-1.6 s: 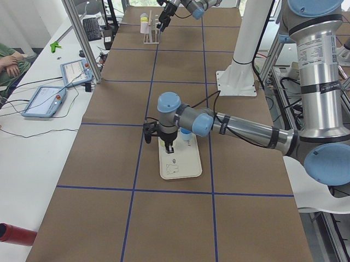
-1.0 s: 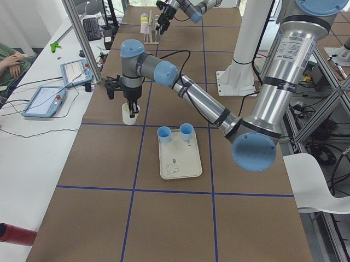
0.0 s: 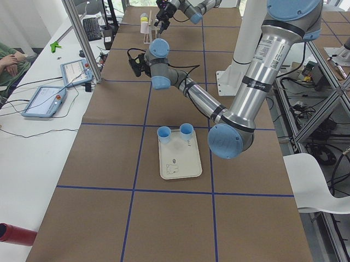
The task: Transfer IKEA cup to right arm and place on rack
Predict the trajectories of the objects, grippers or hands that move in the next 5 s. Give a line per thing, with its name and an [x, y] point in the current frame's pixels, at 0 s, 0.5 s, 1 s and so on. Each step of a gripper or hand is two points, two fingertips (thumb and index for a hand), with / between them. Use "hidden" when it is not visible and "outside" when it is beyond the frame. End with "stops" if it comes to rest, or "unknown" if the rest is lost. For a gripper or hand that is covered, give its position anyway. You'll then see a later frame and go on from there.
cream plastic cup: hidden hidden [151, 43] [154, 42] [159, 40] [161, 40] [162, 41] [163, 40] stops
robot's left gripper: [143, 71]/[143, 70] [145, 55]/[145, 55] [153, 47]/[153, 47] [159, 44]/[159, 44] [164, 44]/[164, 44] [165, 44]/[165, 44] [167, 44]/[166, 44] [168, 43]/[167, 43] stops
robot's right gripper: [155, 27]/[159, 33] [157, 29]/[162, 38] [157, 26]/[163, 37] [157, 27]/[163, 39] [157, 28]/[162, 40] [156, 30]/[162, 41] [157, 31]/[163, 42] [156, 32]/[162, 43] stops

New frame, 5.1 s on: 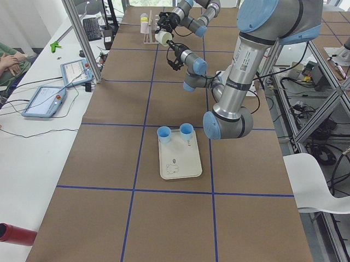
cream plastic cup: [164, 38] [161, 36] [158, 35] [155, 27] [152, 19] [150, 12] [155, 7] [159, 3] [158, 5] [158, 7] [155, 9]
robot's left gripper: [168, 42]/[167, 42] [170, 45]/[165, 39] [172, 47]/[164, 39] [170, 51]/[165, 40] [166, 59]/[164, 46] [164, 65]/[163, 50] [161, 71]/[159, 55] [160, 73]/[158, 58] [159, 84]/[158, 69] [154, 100]/[154, 85] [150, 112]/[151, 98]
robot's right gripper: [156, 34]/[161, 44] [156, 35]/[160, 43] [151, 31]/[155, 40] [139, 25]/[143, 32] [137, 20]/[140, 23] [145, 8]/[147, 7] outside outside [153, 2]/outside [153, 3]/[155, 1] [151, 6]/[153, 3]

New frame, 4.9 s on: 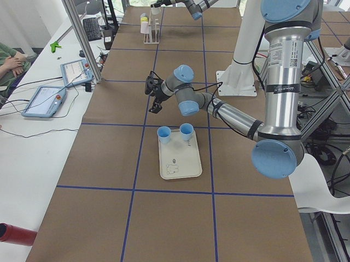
cream plastic cup: [155, 9] [155, 10] [155, 11] [156, 12] [157, 13] [157, 13] [157, 16] [157, 19] stops
robot's left gripper: [150, 110]/[151, 96] [149, 117]/[151, 103] [149, 118]/[151, 103] [149, 117]/[151, 103] [149, 117]/[151, 103] [149, 118]/[151, 103] [149, 117]/[151, 103] [150, 119]/[151, 104] [150, 130]/[153, 115] [161, 144]/[164, 128] [176, 146]/[175, 131]
robot's right gripper: [151, 6]/[153, 3] [150, 6]/[153, 3] [151, 7]/[153, 4] [152, 8]/[154, 6] [152, 10]/[154, 7] [152, 10]/[155, 7] [153, 10]/[156, 6] [153, 8]/[155, 5] [155, 6]/[157, 2] [157, 6]/[158, 3] [154, 12]/[155, 12]

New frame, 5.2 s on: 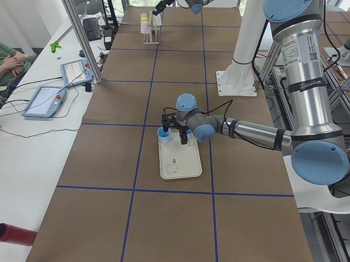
light blue plastic cup: [186, 132] [186, 132] [186, 132] [186, 132] [186, 132] [184, 126] [181, 118] [179, 112] hidden hidden hidden
robot's left gripper: [182, 142]/[180, 128] [188, 138]/[186, 124] [190, 141]/[188, 127] [190, 142]/[188, 130] [190, 141]/[189, 131] [190, 138]/[190, 137] [187, 129]/[187, 129] [178, 110]/[178, 109] [163, 87]/[163, 86] [155, 72]/[155, 71] [153, 69]/[153, 69]
robot's right gripper: [153, 14]/[155, 15] [154, 18]/[156, 20] [155, 19]/[157, 21] [155, 20]/[157, 22] [155, 20]/[157, 22] [155, 21]/[157, 23] [155, 22]/[157, 24] [156, 24]/[158, 26] [157, 28]/[160, 33] [156, 33]/[160, 39] [156, 34]/[161, 43]

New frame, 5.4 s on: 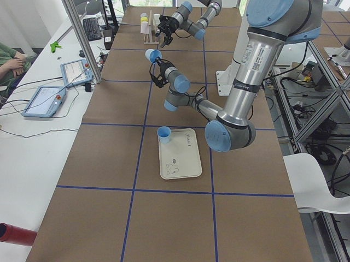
light blue plastic cup: [153, 55] [154, 51] [156, 48] [157, 44] [158, 44] [159, 43] [160, 43] stops
human hand on the left: [20, 61]/[25, 65] [19, 60]/[24, 64] [19, 59]/[23, 63] [18, 59]/[22, 63] [13, 57]/[17, 61] [9, 56]/[12, 59] [5, 54]/[8, 57] [5, 54]/[8, 57] [5, 54]/[8, 56] [3, 55]/[6, 57] outside
human hand on the right: [24, 71]/[20, 76] [23, 71]/[20, 75] [23, 70]/[19, 75] [22, 70]/[19, 75] [20, 68]/[17, 73] [18, 66]/[16, 71] [16, 65]/[15, 69] [16, 65]/[15, 69] [16, 64]/[15, 69] [14, 65]/[13, 69] outside
robot's left gripper: [157, 61]/[157, 60] [159, 53]/[159, 52] [160, 49]/[160, 49] [161, 48]/[161, 47] [164, 47]/[163, 46] stops

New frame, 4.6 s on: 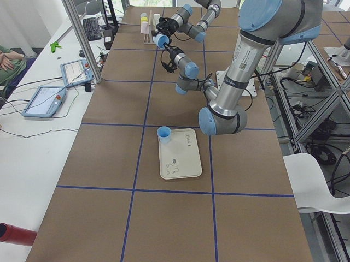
light blue plastic cup: [161, 40] [161, 40] [161, 40] [160, 40] [155, 36] [150, 33] [149, 27] [150, 19] [152, 11] [154, 11] [156, 11]
robot's left gripper: [165, 44]/[164, 44] [165, 44]/[164, 44] [165, 45]/[164, 43] [168, 49]/[161, 41] [166, 52]/[159, 42] [163, 62]/[160, 49] [161, 69]/[160, 54] [161, 78]/[160, 62] [159, 90]/[158, 75] [157, 102]/[157, 87] [157, 105]/[157, 90]
robot's right gripper: [154, 37]/[159, 48] [154, 37]/[159, 48] [154, 39]/[158, 47] [154, 37]/[157, 45] [149, 32]/[152, 40] [146, 29]/[148, 34] [141, 26]/[143, 27] [144, 19]/[146, 17] [149, 11]/[150, 7] [151, 8]/[153, 2] [152, 10]/[154, 5]

